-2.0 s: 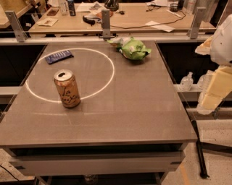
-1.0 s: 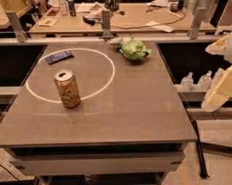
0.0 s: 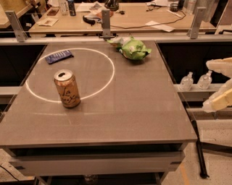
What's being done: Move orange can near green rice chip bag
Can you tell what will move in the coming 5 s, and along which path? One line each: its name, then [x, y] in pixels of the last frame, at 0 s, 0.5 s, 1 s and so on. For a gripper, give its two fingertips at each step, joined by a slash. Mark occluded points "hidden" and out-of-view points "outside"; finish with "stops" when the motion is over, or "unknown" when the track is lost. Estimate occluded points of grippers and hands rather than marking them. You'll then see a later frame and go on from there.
robot gripper: [205, 109]/[207, 64] [194, 112]/[195, 62] [181, 117]/[184, 63] [166, 119]/[174, 65] [145, 120]/[163, 69] [127, 119]/[147, 70] [109, 118]/[132, 74] [94, 116]/[117, 71] [68, 111]/[93, 69] [66, 110]/[93, 69] [62, 108]/[89, 70]

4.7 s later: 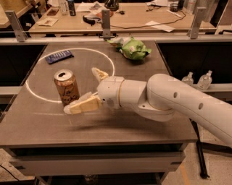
orange LaCroix can: [67, 89] [67, 89] [67, 89] [68, 87] [73, 83] [81, 77] [92, 70] [101, 70] [103, 70] [105, 69] [113, 66]
robot gripper: [65, 110]/[93, 69] [61, 107]/[88, 70] [57, 104]/[82, 71] [56, 98]/[75, 75] [62, 91]/[76, 76] [71, 85]/[84, 71] [83, 77]/[96, 64] [92, 76]/[105, 63] [94, 75]/[108, 63] [96, 74]/[110, 62] [103, 70]/[117, 60]

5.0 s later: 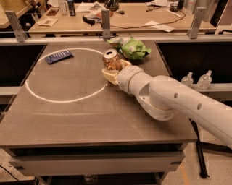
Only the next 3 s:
orange LaCroix can: [113, 66] [122, 63] [129, 62] stops
robot gripper: [103, 70]/[117, 60] [112, 67]/[128, 58] [119, 64]/[136, 58] [120, 64]/[137, 58] [119, 65]/[140, 59] [117, 68]/[143, 59] [115, 70]/[146, 60]

